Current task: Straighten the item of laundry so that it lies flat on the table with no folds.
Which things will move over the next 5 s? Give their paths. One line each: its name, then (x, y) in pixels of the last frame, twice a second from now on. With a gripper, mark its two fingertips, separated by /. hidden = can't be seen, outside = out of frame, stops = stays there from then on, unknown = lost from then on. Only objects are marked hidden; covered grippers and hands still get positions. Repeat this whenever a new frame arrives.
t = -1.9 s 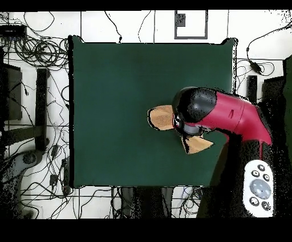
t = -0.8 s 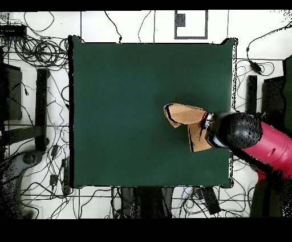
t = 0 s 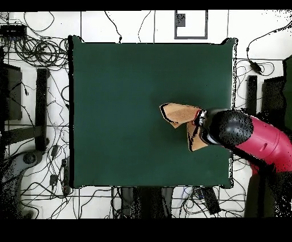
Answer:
tan towel: (189, 125) (188, 125) (187, 125) (179, 115) (153, 117) (143, 117) (149, 124) (144, 137) (146, 135) (146, 136) (152, 137)
gripper: (208, 119)/(209, 119) (205, 119)/(206, 119) (203, 120)/(204, 120) (182, 120)/(184, 120) (160, 121)/(162, 122) (149, 122)/(150, 122) (155, 134)/(157, 134) (153, 146)/(155, 146) (154, 144)/(156, 144) (155, 140)/(156, 141) (161, 136)/(162, 136)

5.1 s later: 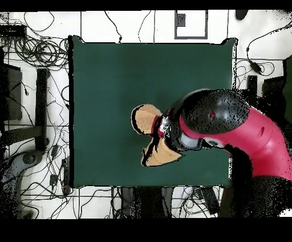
tan towel: (154, 137) (152, 136) (153, 134) (154, 133) (170, 126) (186, 121) (196, 119) (198, 119) (198, 118) (198, 116) (197, 114)
gripper: (161, 135)/(162, 135) (160, 132)/(161, 132) (161, 132)/(162, 133) (169, 130)/(170, 130) (194, 122)/(195, 122) (215, 112)/(216, 112) (223, 106)/(224, 106) (226, 103)/(227, 103) (223, 97)/(223, 97) (219, 93)/(219, 93) (218, 89)/(218, 89)

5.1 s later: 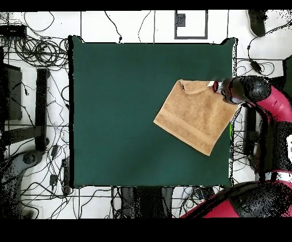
tan towel: (197, 113) (194, 105) (192, 95) (187, 89) (180, 87) (175, 89) (173, 90) stops
gripper: (218, 90)/(219, 90) (214, 82)/(214, 82) (206, 69)/(207, 69) (195, 58)/(196, 59) (184, 55)/(185, 55) (172, 57)/(173, 57) (166, 62)/(167, 62) (166, 63)/(167, 63) (162, 63)/(169, 64) stops

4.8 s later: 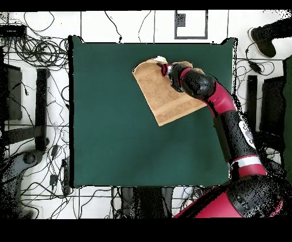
gripper: (161, 63)/(168, 63) (161, 65)/(169, 65) (168, 69)/(177, 67) (190, 64)/(201, 64) (209, 60)/(221, 61) (207, 67)/(218, 68) (199, 69)/(209, 70) (197, 78)/(206, 80) (193, 87)/(201, 89) (182, 89)/(189, 90) (174, 93)/(182, 94)

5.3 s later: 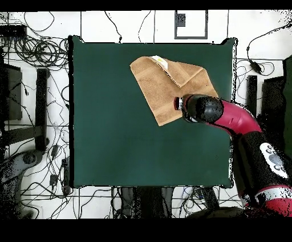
gripper: (179, 101)/(187, 102) (189, 109)/(198, 111) (201, 111)/(210, 114) (207, 103)/(216, 106) (201, 94)/(210, 96) (185, 91)/(192, 92) (173, 91)/(180, 92) (170, 90)/(178, 91) (170, 90)/(178, 90) (170, 90)/(178, 91) (179, 87)/(187, 87)

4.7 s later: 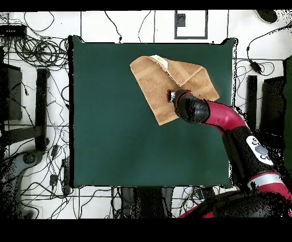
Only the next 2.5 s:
gripper: (171, 90)/(180, 90) (186, 80)/(195, 81) (198, 61)/(207, 63) (208, 51)/(217, 53) (212, 55)/(222, 57) (229, 62)/(237, 64)

